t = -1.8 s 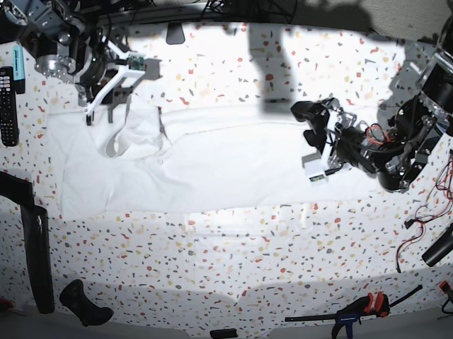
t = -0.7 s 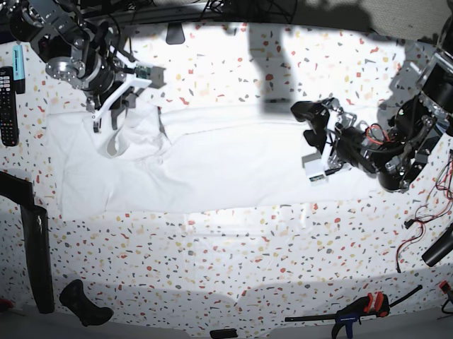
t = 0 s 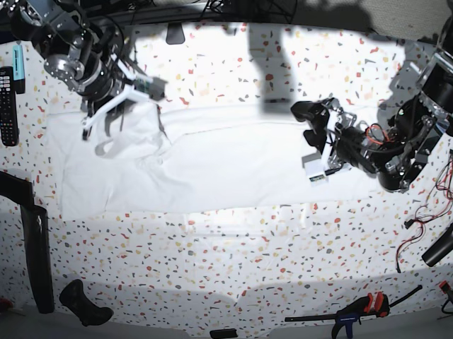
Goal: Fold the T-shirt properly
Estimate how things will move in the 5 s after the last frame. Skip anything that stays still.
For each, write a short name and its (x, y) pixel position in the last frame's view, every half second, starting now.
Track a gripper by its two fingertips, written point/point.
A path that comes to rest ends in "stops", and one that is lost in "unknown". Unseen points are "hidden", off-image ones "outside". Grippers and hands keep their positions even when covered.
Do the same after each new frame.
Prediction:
white T-shirt: (207, 159) (208, 160) (209, 160) (210, 160) (211, 160) (212, 163) (212, 167) (231, 170) (246, 171) (249, 170) (250, 169)
robot's left gripper: (311, 128)/(300, 106) (310, 128)/(300, 106) (310, 128)/(300, 106) (310, 128)/(300, 106) (311, 129)/(301, 107) (310, 140)/(300, 117) (317, 145)/(303, 125) (360, 150)/(344, 133) (374, 143)/(357, 125) (374, 145)/(356, 126) (369, 148)/(352, 128)
robot's right gripper: (122, 117)/(122, 118) (99, 169)/(99, 170) (118, 199)/(118, 199) (100, 206)/(99, 206) (92, 204)/(90, 206) (87, 232)/(66, 242) (120, 232)/(98, 243) (124, 222)/(100, 234) (100, 224)/(74, 232) (100, 224)/(74, 233) (169, 198)/(146, 203)

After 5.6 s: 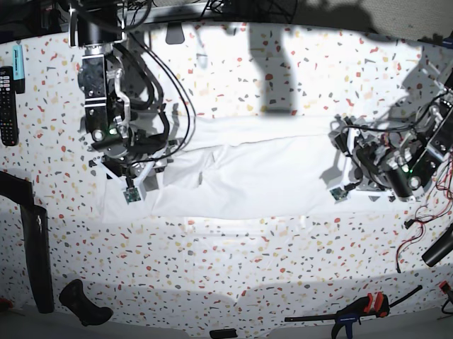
white T-shirt: (251, 167) (248, 164) (244, 163) (242, 162) (239, 161) (239, 161) (231, 165) (207, 169) (195, 174) (176, 178) (159, 178)
robot's left gripper: (354, 167)/(338, 142) (389, 220)/(365, 203) (417, 176)/(398, 173) (389, 163)/(374, 165) (368, 157)/(356, 160) (367, 160)/(366, 160) (370, 186)/(369, 186) (318, 181)/(317, 181) (304, 204)/(302, 204) (257, 200)/(256, 199) (209, 193)/(207, 192)
robot's right gripper: (157, 174)/(136, 180) (141, 158)/(121, 164) (131, 181)/(110, 189) (132, 226)/(105, 236) (134, 220)/(106, 231) (134, 219)/(106, 229) (137, 224)/(109, 234) (165, 265)/(134, 273) (169, 286)/(136, 293) (140, 310)/(104, 312) (139, 298)/(103, 300)

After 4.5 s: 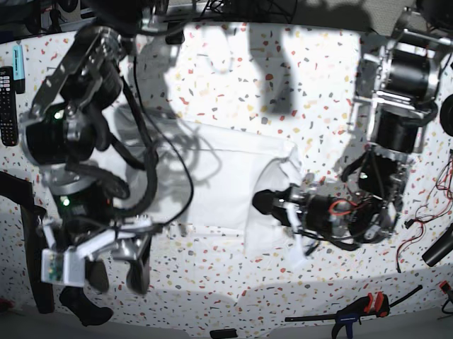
white T-shirt: (176, 178) (159, 178) (160, 178) (166, 177) (168, 177) (176, 176) (187, 171) (195, 167) (199, 165) stops
robot's left gripper: (257, 200)/(256, 199) (209, 193)/(207, 192) (201, 195)/(191, 190) (180, 191)/(169, 184) (196, 199)/(184, 189) (250, 192)/(237, 181) (306, 175)/(293, 166) (328, 172)/(315, 164) stops
robot's right gripper: (140, 310)/(104, 312) (139, 298)/(103, 300) (140, 298)/(103, 300) (140, 296)/(104, 298) (138, 287)/(103, 290) (139, 285)/(103, 288) (142, 278)/(109, 281) (91, 217)/(67, 219) (69, 161)/(47, 164) (64, 165)/(41, 167) (71, 176)/(41, 178)

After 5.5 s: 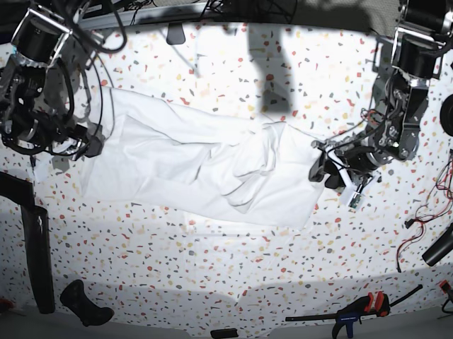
white T-shirt: (199, 165) (199, 165) (199, 165) (199, 164) (214, 168) (242, 183) (270, 182) (269, 182) (270, 182) (276, 177) (285, 174)
robot's left gripper: (328, 171)/(315, 164) (328, 171)/(315, 165) (328, 171)/(315, 165) (328, 171)/(315, 164) (326, 168)/(313, 160) (322, 163)/(308, 155) (311, 157)/(297, 149) (305, 158)/(291, 149) (328, 185)/(312, 174) (411, 198)/(395, 190) (418, 196)/(401, 189)
robot's right gripper: (94, 163)/(74, 160) (102, 164)/(82, 160) (114, 170)/(95, 165) (111, 166)/(110, 166) (143, 195)/(141, 195) (205, 234)/(203, 235) (302, 221)/(299, 222) (299, 212)/(297, 214) (300, 212)/(298, 214) (308, 206)/(306, 207) (325, 189)/(322, 192)

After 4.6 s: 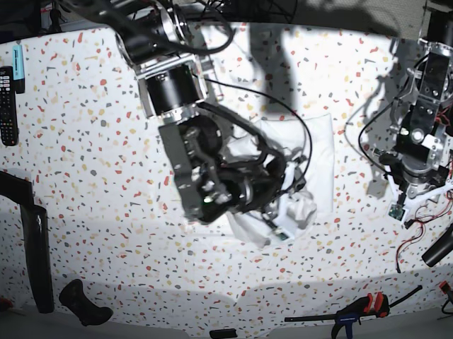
white T-shirt: (277, 175) (287, 174) (293, 174) (289, 172) (288, 172) (288, 172) (296, 172) (303, 169) (301, 166) (303, 154) (308, 141)
robot's left gripper: (418, 196)/(402, 188) (418, 196)/(401, 189) (424, 198)/(408, 190) outside/(439, 198) (377, 228)/(359, 216) (296, 223)/(276, 210) (300, 176)/(285, 165) (312, 154)/(299, 142) (306, 144)/(293, 132) (343, 159)/(331, 145) (346, 173)/(333, 159)
robot's right gripper: (311, 196)/(308, 199) (333, 184)/(331, 187) (373, 169)/(362, 186) (379, 221)/(367, 237) (269, 295)/(251, 304) (157, 261)/(140, 266) (193, 262)/(177, 267) (288, 268)/(272, 274) (327, 213)/(314, 229) (306, 181)/(296, 194) (309, 127)/(300, 139)

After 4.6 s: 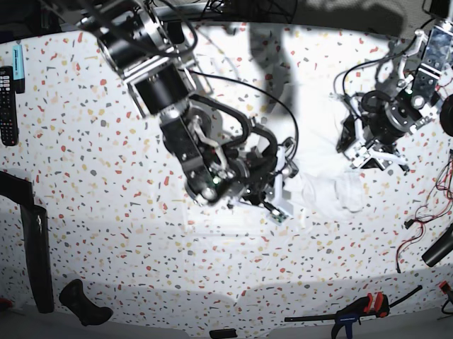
white T-shirt: (304, 150) (309, 137) (312, 131) (313, 132) (305, 135) (290, 142) (274, 143) (258, 139) (253, 138) stops
robot's left gripper: (353, 166)/(340, 152) (344, 180)/(331, 166) (331, 181)/(317, 167) (354, 183)/(334, 177) (328, 142)/(309, 138) (306, 152)/(289, 146) (253, 147)/(237, 136) (257, 178)/(242, 167) (347, 206)/(328, 195) (415, 123)/(397, 117) (423, 38)/(405, 30)
robot's right gripper: (303, 172)/(294, 185) (307, 112)/(298, 125) (279, 150)/(267, 165) (157, 190)/(143, 196) (125, 197)/(111, 201) (125, 197)/(111, 201) (125, 197)/(111, 201) (114, 208)/(100, 212) (108, 208)/(93, 213) (98, 138)/(82, 146) (61, 55)/(45, 62)

